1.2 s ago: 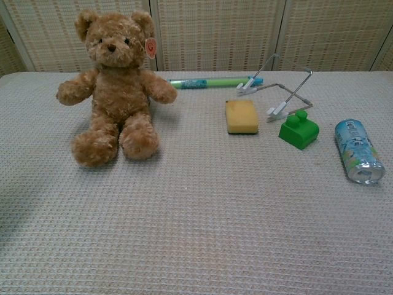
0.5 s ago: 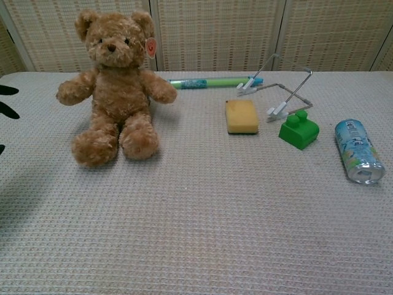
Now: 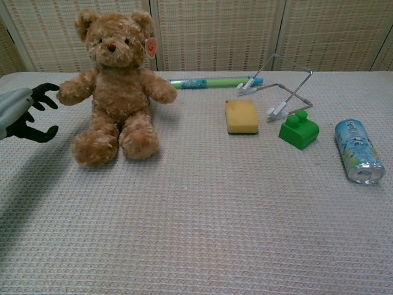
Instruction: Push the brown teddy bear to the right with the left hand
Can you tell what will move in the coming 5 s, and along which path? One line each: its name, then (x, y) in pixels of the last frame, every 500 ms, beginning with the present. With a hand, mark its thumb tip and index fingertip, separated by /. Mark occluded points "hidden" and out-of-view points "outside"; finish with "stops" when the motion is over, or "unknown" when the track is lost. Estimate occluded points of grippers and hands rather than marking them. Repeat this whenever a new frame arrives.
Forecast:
brown teddy bear: (117, 90) (122, 88) (123, 88) (129, 88) (133, 88) (133, 89) (132, 90) (135, 90) (138, 88) stops
left robot hand: (56, 127)/(59, 88) (71, 104)/(64, 65) (79, 101)/(72, 68) (88, 93)/(85, 69) (93, 91)/(91, 71) (95, 96)/(93, 75) (97, 102)/(94, 80) (99, 100)/(97, 77) (97, 96)/(96, 69) (90, 96)/(89, 62) (54, 114)/(61, 74)

